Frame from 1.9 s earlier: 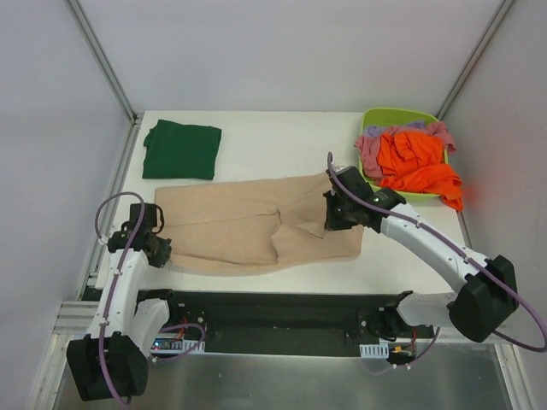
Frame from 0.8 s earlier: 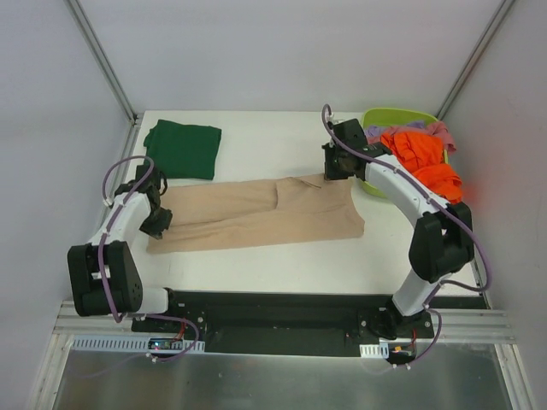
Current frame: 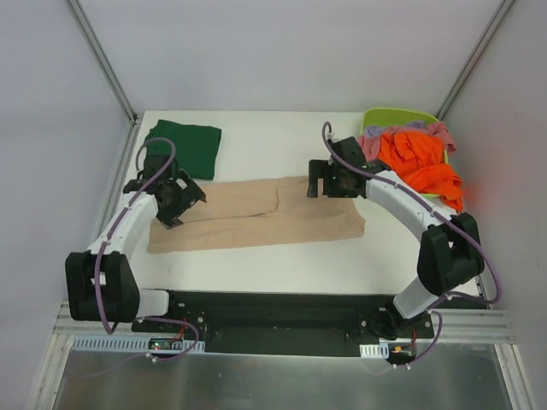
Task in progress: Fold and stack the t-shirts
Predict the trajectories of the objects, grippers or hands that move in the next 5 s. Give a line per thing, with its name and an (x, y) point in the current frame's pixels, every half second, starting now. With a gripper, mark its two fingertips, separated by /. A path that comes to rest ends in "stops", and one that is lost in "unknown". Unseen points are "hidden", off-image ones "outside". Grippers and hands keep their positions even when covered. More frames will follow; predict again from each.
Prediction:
tan t-shirt: (259, 214) (259, 214) (256, 214) (287, 207) (292, 204) (296, 202) (296, 202) (296, 202) (296, 202) (291, 209) (290, 209)
robot's left gripper: (183, 220)/(204, 200) (194, 239)/(216, 221) (245, 258)/(270, 244) (305, 252)/(331, 241) (319, 249)/(346, 242) (273, 262)/(300, 263) (238, 272)/(265, 270) (249, 279)/(260, 278) (256, 279)/(256, 279) (249, 286)/(249, 286) (248, 285)/(249, 285)
robot's right gripper: (309, 194)/(336, 194) (292, 194)/(316, 196) (278, 147)/(299, 154) (280, 132)/(297, 139) (284, 134)/(304, 137) (333, 164)/(361, 162) (315, 277)/(339, 270) (315, 281)/(337, 279) (318, 289)/(331, 287) (322, 294)/(322, 294) (310, 295)/(310, 295)

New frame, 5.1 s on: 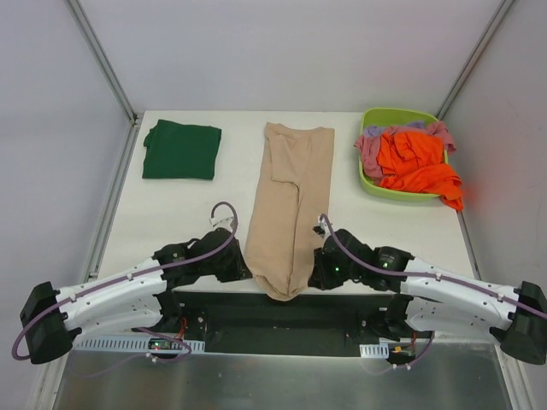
tan t-shirt: (290, 208) (293, 186) (293, 184) (293, 182) (293, 181) (293, 181) (293, 180) (291, 182) (290, 183) (281, 197) (260, 227)
robot's left gripper: (251, 274)/(251, 274) (257, 216)/(258, 216) (264, 188)/(265, 188) (264, 186)/(265, 186) (251, 187)/(276, 180) (235, 227)/(258, 219) (253, 227)/(253, 227) (250, 229)/(250, 228) (246, 228)/(247, 228) (229, 229)/(229, 228) (188, 232)/(189, 232)
robot's right gripper: (310, 283)/(310, 283) (319, 226)/(319, 226) (322, 196)/(322, 196) (323, 192)/(323, 192) (307, 182)/(330, 184) (303, 232)/(326, 227) (305, 236)/(328, 227) (302, 249)/(315, 228) (307, 248)/(313, 236) (293, 258)/(293, 258) (244, 288)/(244, 288)

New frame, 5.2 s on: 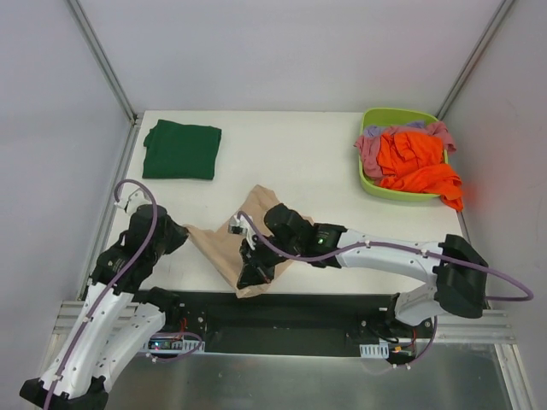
tan t-shirt: (250, 241) (256, 232) (267, 225) (269, 224) (269, 224) (270, 225) (275, 228) (287, 237) stops
robot's left gripper: (184, 229)/(184, 229) (205, 199)/(206, 199) (235, 180)/(235, 180) (252, 180)/(256, 178) (243, 174)/(269, 167) (258, 182)/(283, 177) (259, 193)/(283, 188) (239, 222)/(265, 214) (233, 234)/(258, 225) (244, 235)/(260, 229) (259, 230)/(260, 229)
robot's right gripper: (238, 286)/(238, 286) (275, 238)/(275, 238) (303, 219)/(303, 219) (314, 220)/(316, 220) (310, 219)/(333, 218) (283, 222)/(303, 220) (290, 215)/(310, 217) (300, 204)/(322, 202) (340, 224)/(365, 227) (342, 234)/(367, 238) (342, 235)/(368, 239)

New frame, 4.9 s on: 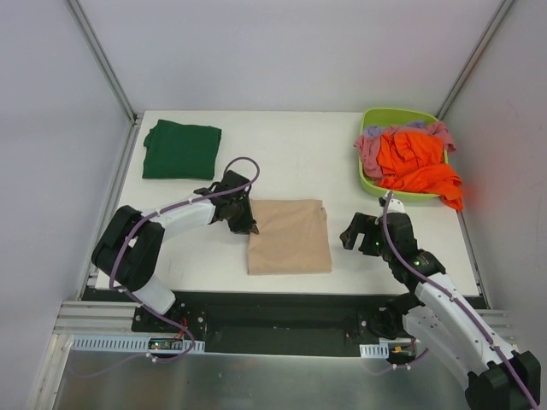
tan t-shirt: (287, 237) (294, 237) (294, 237) (296, 238) (302, 239) (304, 239) (291, 231) (251, 187) (220, 158) (199, 144) (188, 129)
robot's left gripper: (257, 231)/(258, 231) (263, 232)/(264, 232) (257, 233)/(269, 229) (245, 235)/(268, 230) (263, 234)/(278, 232) (270, 235)/(277, 235) (270, 226)/(271, 226) (226, 169)/(227, 170) (187, 129)/(188, 130) (185, 117)/(187, 117) (181, 102)/(182, 103)
robot's right gripper: (342, 235)/(368, 239) (343, 236)/(369, 240) (344, 237)/(371, 242) (346, 238)/(372, 243) (347, 238)/(374, 243) (349, 238)/(376, 242) (352, 238)/(379, 242) (352, 236)/(380, 237) stops

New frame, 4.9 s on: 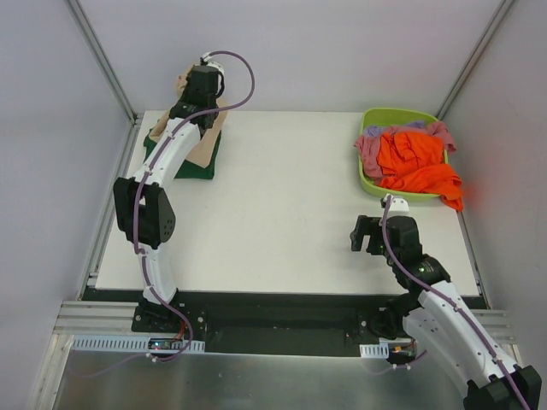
tan t-shirt: (188, 128) (187, 131) (182, 134) (177, 137) (174, 138) (171, 139) stops
robot's left gripper: (180, 102)/(182, 103) (182, 103)/(183, 104) (172, 114)/(173, 114) (158, 114)/(182, 122) (165, 118)/(191, 126) (183, 133)/(207, 141) (188, 147)/(205, 154) (194, 149)/(195, 149) (191, 141)/(191, 141) stops

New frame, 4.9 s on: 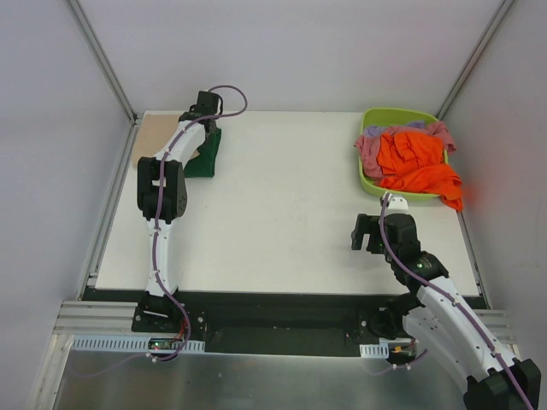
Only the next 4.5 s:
tan t-shirt: (169, 138) (169, 136) (185, 141) (189, 143) (190, 143) (188, 141) (186, 137) stops
folded dark green t-shirt: (181, 149) (183, 150) (194, 154) (198, 155) (198, 155) (195, 152) (190, 151) stops
robot's left gripper: (191, 141)/(192, 141) (183, 123)/(183, 123) (212, 151)/(216, 153) (206, 151)/(231, 160) (200, 158)/(228, 154) (195, 168)/(218, 158) (176, 165)/(198, 154) (191, 163)/(213, 151) (189, 163)/(212, 150) (195, 194)/(223, 188)

